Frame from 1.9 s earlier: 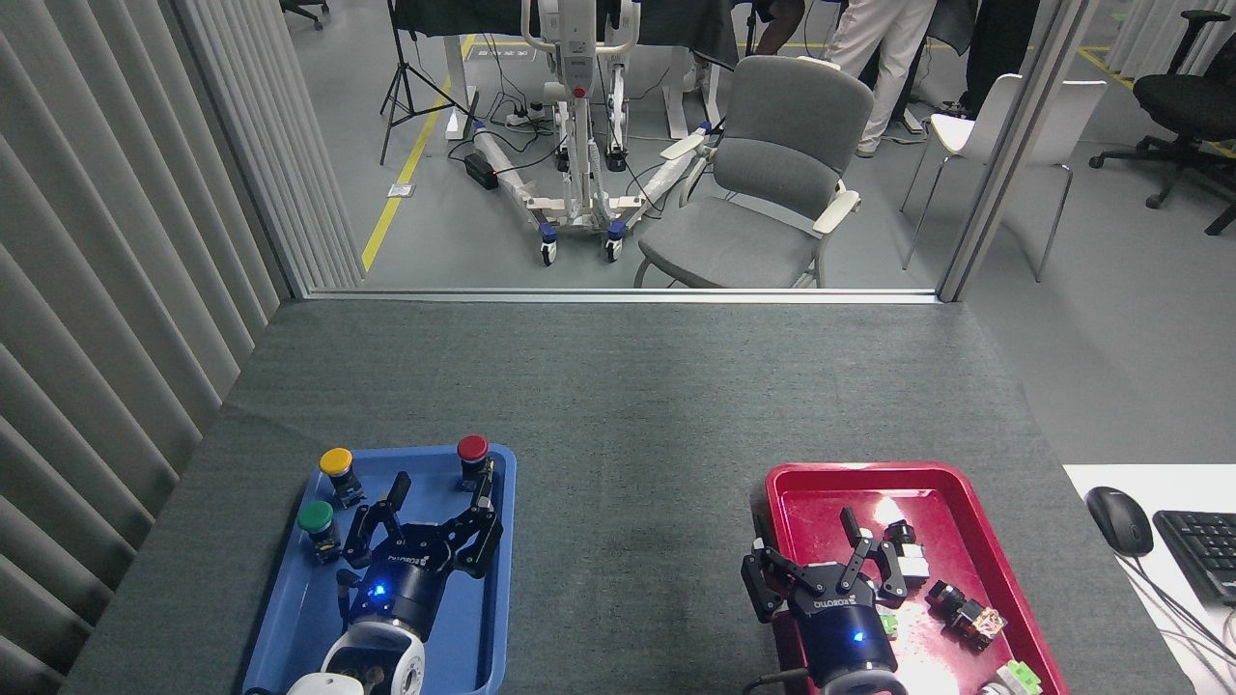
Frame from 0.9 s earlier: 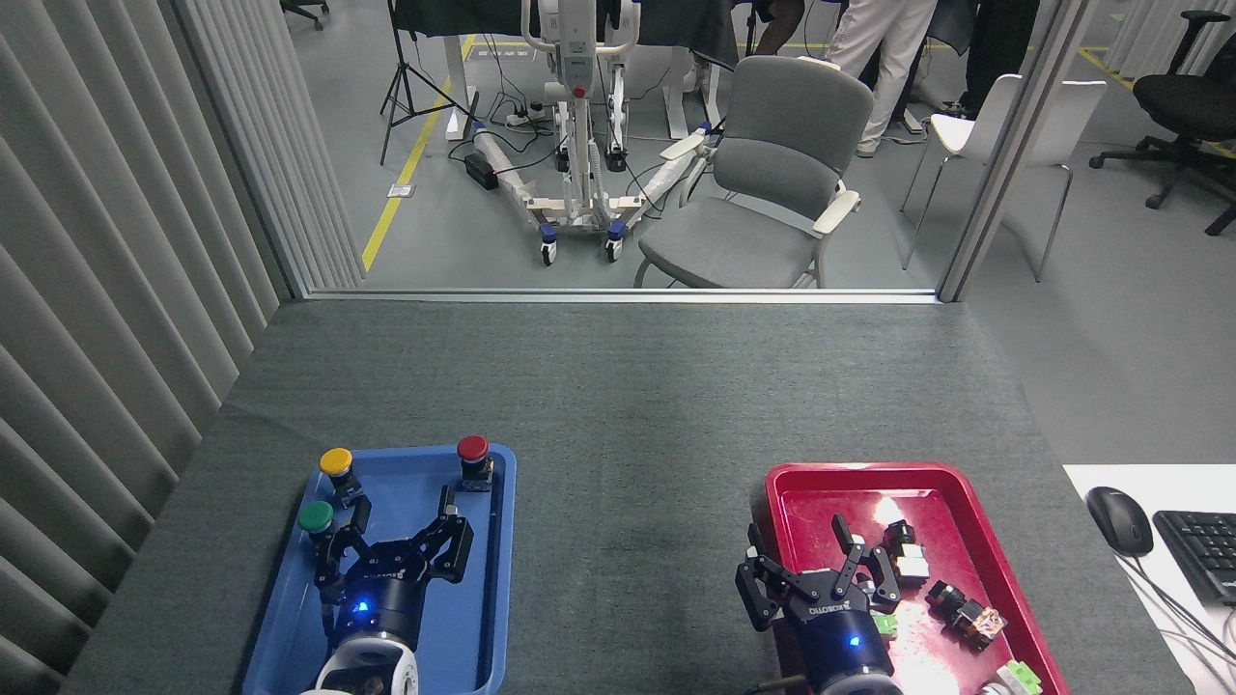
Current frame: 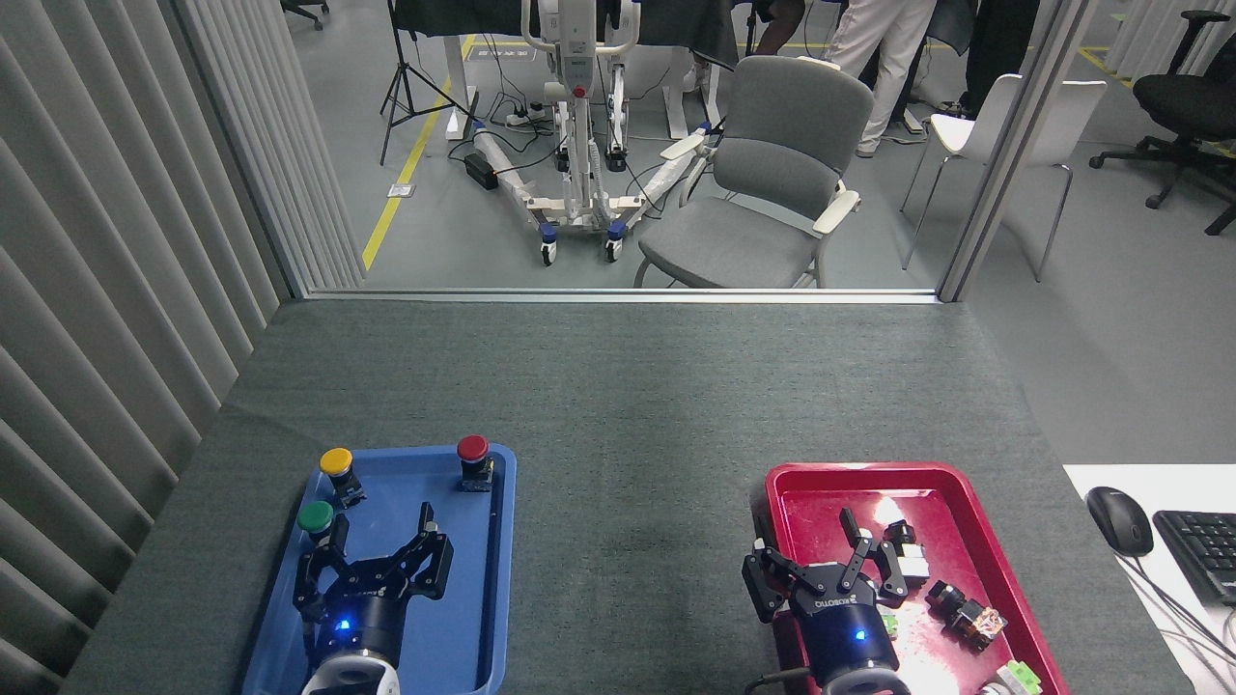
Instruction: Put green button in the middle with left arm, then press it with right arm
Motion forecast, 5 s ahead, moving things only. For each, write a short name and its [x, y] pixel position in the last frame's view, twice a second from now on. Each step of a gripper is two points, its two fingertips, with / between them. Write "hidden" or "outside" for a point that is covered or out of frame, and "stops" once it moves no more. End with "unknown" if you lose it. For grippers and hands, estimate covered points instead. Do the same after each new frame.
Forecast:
green push button: [321, 531] [321, 531] [321, 531] [319, 519] [319, 523] [324, 533] [324, 533] [325, 533] [332, 531] [306, 531] [289, 536]
robot's left gripper: [342, 510]/[420, 497] [269, 549]/[351, 532] [234, 559]/[318, 539] [226, 529]/[309, 511] [234, 530]/[317, 515] [252, 526]/[334, 513] [271, 506]/[339, 498] [291, 508]/[333, 505] [320, 508]/[345, 507] [307, 498]/[330, 497] [288, 501]/[299, 502]

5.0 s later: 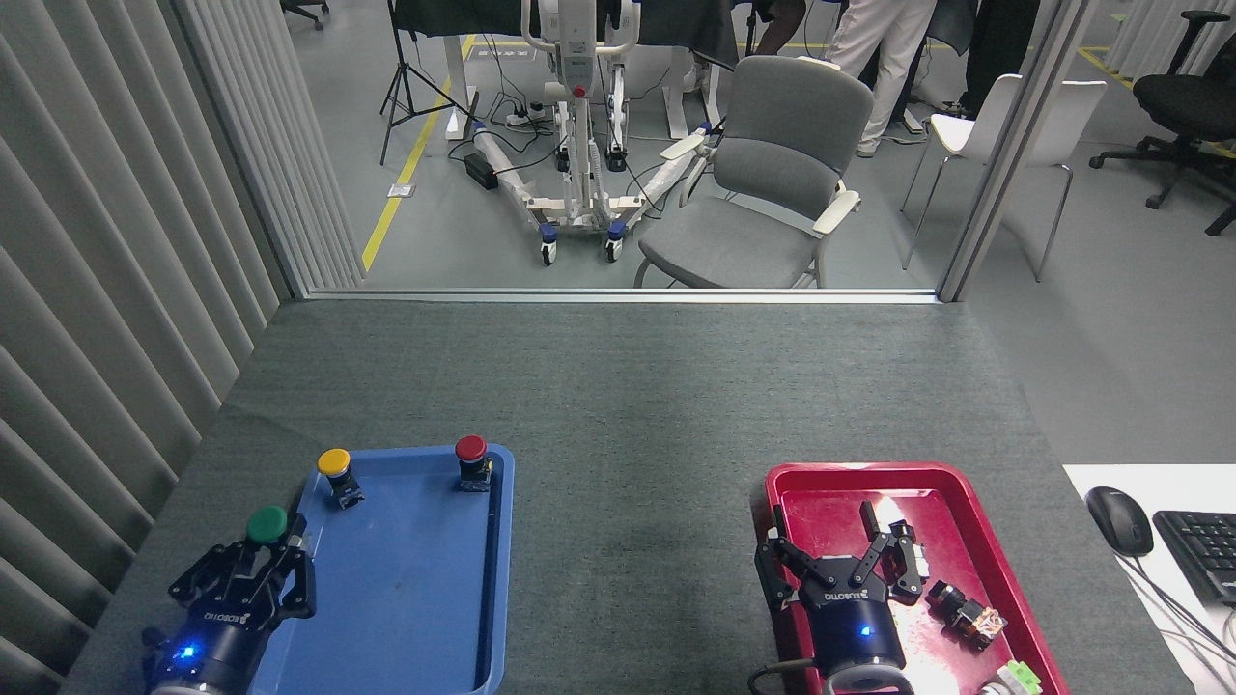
green push button: [276, 539] [428, 510] [552, 515] [594, 525] [603, 544] stops
robot's left gripper: [273, 506]/[291, 507] [444, 479]/[448, 481] [563, 482]/[572, 485] [596, 495]/[609, 500] [603, 516]/[623, 526] [588, 527]/[651, 559] [583, 519]/[646, 553] [549, 509]/[614, 539] [333, 562]/[406, 553] [320, 543]/[392, 528] [321, 543]/[392, 528]
robot's right gripper: [861, 502]/[780, 507] [862, 501]/[780, 506] [861, 501]/[780, 505] [861, 499]/[780, 504] [859, 496]/[778, 501] [857, 495]/[776, 500] [856, 495]/[775, 500] [833, 478]/[754, 487] [734, 473]/[712, 479] [637, 492]/[637, 492] [615, 515]/[615, 515]

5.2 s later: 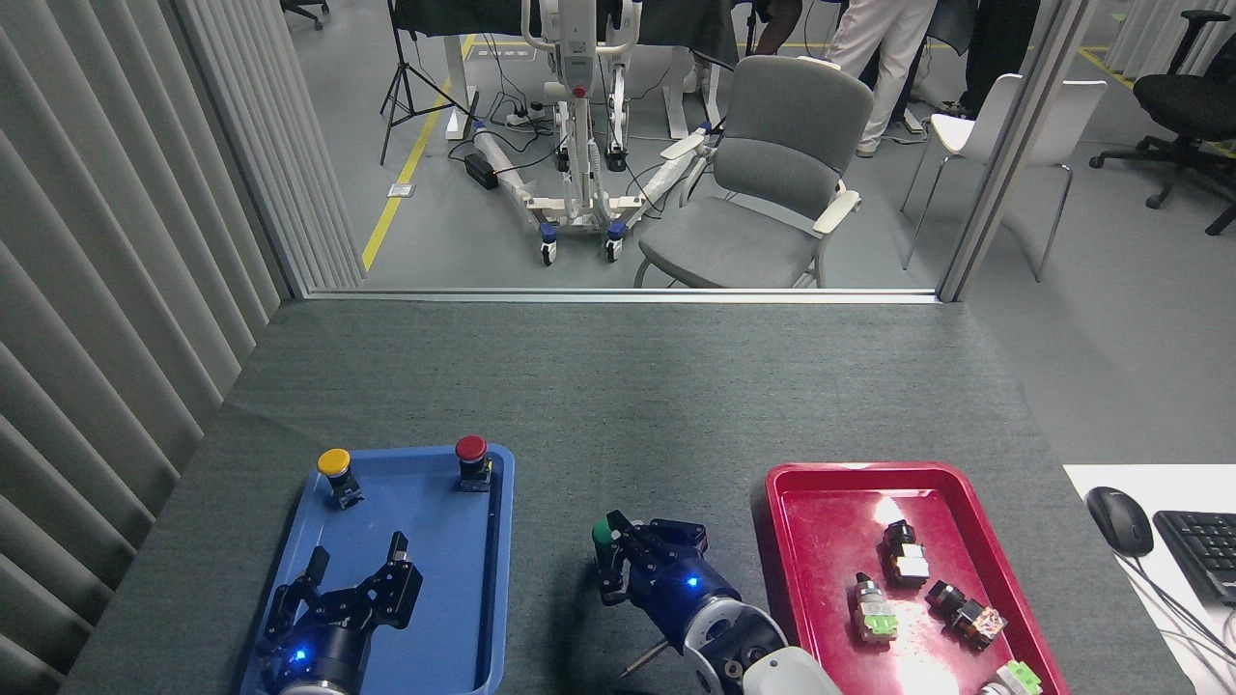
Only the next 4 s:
robot's right gripper: [612, 517]/[612, 517] [610, 519]/[610, 519] [602, 535]/[602, 535] [604, 532]/[602, 534] [666, 468]/[597, 496] [748, 484]/[674, 497] [814, 490]/[737, 494] [831, 505]/[753, 507] [844, 505]/[764, 506]

